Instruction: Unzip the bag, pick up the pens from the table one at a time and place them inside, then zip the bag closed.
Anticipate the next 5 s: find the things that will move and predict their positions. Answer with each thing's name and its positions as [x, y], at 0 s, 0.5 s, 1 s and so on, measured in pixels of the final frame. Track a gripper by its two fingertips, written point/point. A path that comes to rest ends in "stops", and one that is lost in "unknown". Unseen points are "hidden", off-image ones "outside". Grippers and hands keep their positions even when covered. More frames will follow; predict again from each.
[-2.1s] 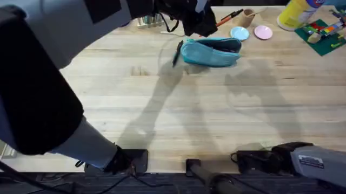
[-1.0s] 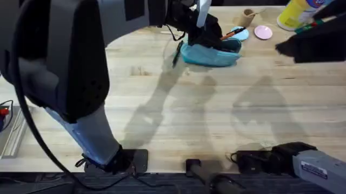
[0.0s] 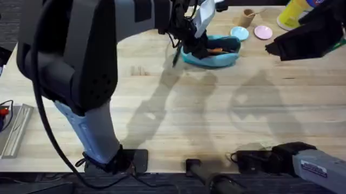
robot's left gripper: [209, 47]/[210, 53] [207, 39]/[210, 59] [203, 23]/[212, 43] [182, 17]/[197, 33] [169, 22]/[187, 38] [168, 25]/[185, 40] [173, 36]/[193, 49] [167, 50]/[186, 60] [167, 57]/[185, 66] stops
robot's right gripper: [269, 44]/[300, 20] [269, 44]/[300, 20] [268, 41]/[300, 17] [268, 40]/[300, 16] [268, 37]/[300, 13] [268, 35]/[301, 11] [268, 35]/[301, 10] [264, 36]/[295, 13] stops

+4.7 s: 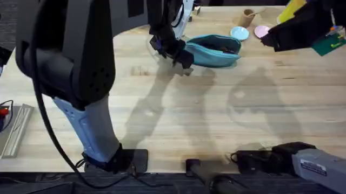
black pen with teal end: [177, 54] [177, 54] [176, 53] [176, 51] [173, 26] [192, 6] [218, 14] [237, 21] [229, 32] [220, 42] [215, 47]
robot's left gripper: [167, 56]/[185, 65] [168, 57]/[179, 63] [174, 59]/[174, 60] [171, 56]/[171, 56] [168, 31]/[168, 31] [187, 11]/[188, 11] [208, 14]/[208, 14] [223, 25]/[223, 25] [220, 34]/[220, 34] [213, 45]/[213, 45] [202, 47]/[202, 47]

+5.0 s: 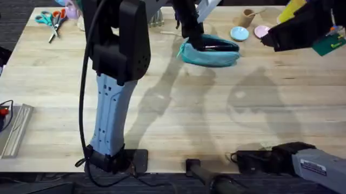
robot's left gripper: [202, 47]/[202, 47] [199, 39]/[202, 56] [197, 38]/[201, 54] [173, 6]/[180, 25] outside/[157, 14] [149, 3]/[152, 23] [140, 10]/[143, 27] [133, 18]/[135, 41] [138, 28]/[140, 50] [150, 27]/[153, 49] [148, 25]/[152, 47]

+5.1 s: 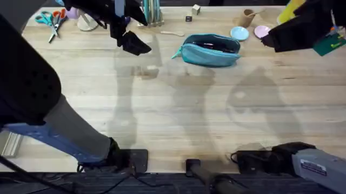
robot's right gripper: [264, 36]/[295, 11] [249, 28]/[275, 16] [213, 12]/[247, 21] [192, 8]/[222, 33] [178, 22]/[208, 40] [162, 37]/[190, 53] [159, 47]/[183, 61] [163, 45]/[184, 59] [163, 48]/[182, 61] [168, 45]/[184, 57] [168, 47]/[183, 58]

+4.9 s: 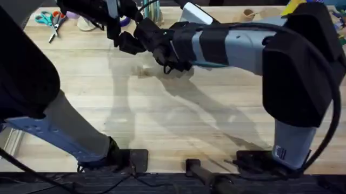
robot's right gripper: [169, 49]/[184, 60] [169, 44]/[183, 56] [175, 45]/[183, 53] [182, 52]/[183, 52] [181, 54]/[181, 54] [180, 47]/[180, 47] [180, 40]/[180, 40] [181, 40]/[181, 40] [181, 34]/[181, 34] [181, 34]/[181, 34] [177, 35]/[185, 33]

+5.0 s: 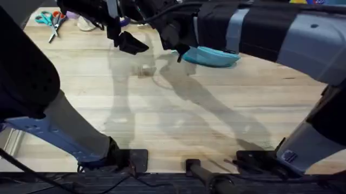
robot's left gripper: [145, 24]/[149, 45] [145, 24]/[149, 46] [135, 23]/[140, 44] [128, 15]/[133, 40] [136, 26]/[139, 47] stops
robot's right gripper: [177, 35]/[185, 33] [168, 46]/[188, 28] [169, 44]/[188, 24] [171, 49]/[178, 22] [172, 51]/[175, 24] [171, 55]/[172, 28] [178, 62]/[177, 39] [178, 57]/[177, 39] [178, 47]/[178, 47] [178, 47]/[178, 47] [175, 48]/[175, 48]

